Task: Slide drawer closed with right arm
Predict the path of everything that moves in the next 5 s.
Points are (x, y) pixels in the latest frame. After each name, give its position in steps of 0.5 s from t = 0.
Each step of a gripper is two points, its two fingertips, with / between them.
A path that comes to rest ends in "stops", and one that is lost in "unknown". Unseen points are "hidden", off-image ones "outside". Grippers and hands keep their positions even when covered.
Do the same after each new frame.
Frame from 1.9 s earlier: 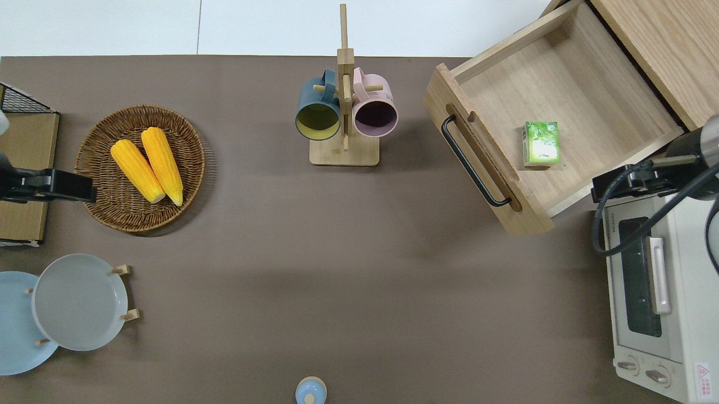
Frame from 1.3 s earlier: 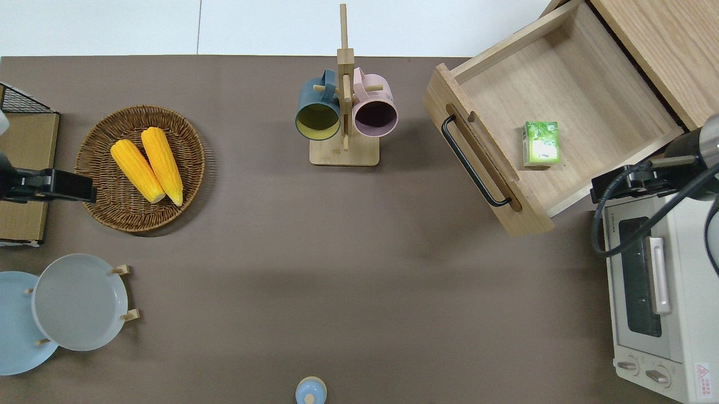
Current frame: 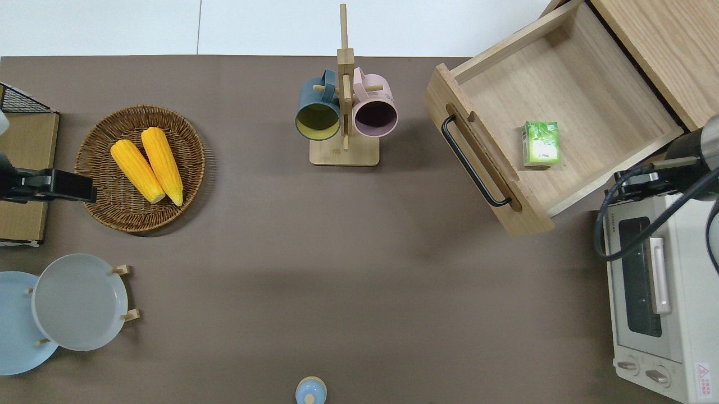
wooden drawer with black handle: (550, 119) (550, 119) (550, 119) (550, 119) (550, 119) (550, 119) (550, 119) (550, 119) (554, 117) (561, 113) (601, 90)
right gripper: (607, 187)/(608, 196) (616, 183)/(618, 192) (611, 182)/(613, 191) (527, 198)/(530, 206) (469, 200)/(473, 207) (438, 192)/(442, 199) (438, 182)/(442, 188) (453, 170)/(458, 177) (472, 159)/(476, 166) (488, 150)/(492, 157) (528, 127)/(532, 134)

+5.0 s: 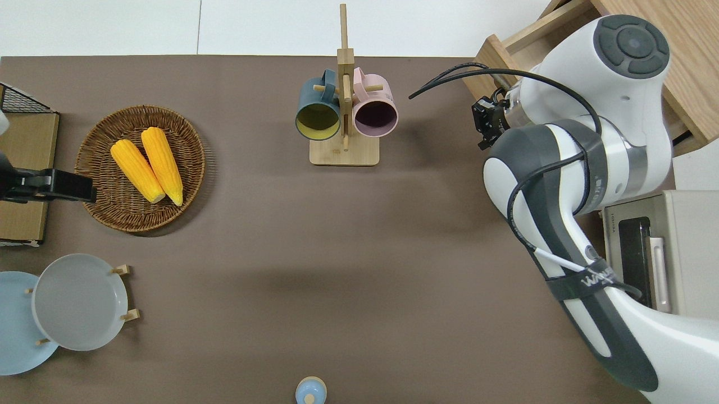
wooden drawer with black handle: (601, 90) (614, 82) (650, 60) (664, 51) (677, 44) stops
right gripper: (528, 127)/(532, 134) (541, 120)/(545, 126) (578, 98)/(583, 105) (592, 89)/(597, 96) (607, 83)/(611, 89) (609, 82)/(613, 89) (608, 83)/(612, 90) (584, 96)/(588, 102) (569, 118)/(574, 125) (556, 141)/(560, 148) (575, 169)/(580, 176)

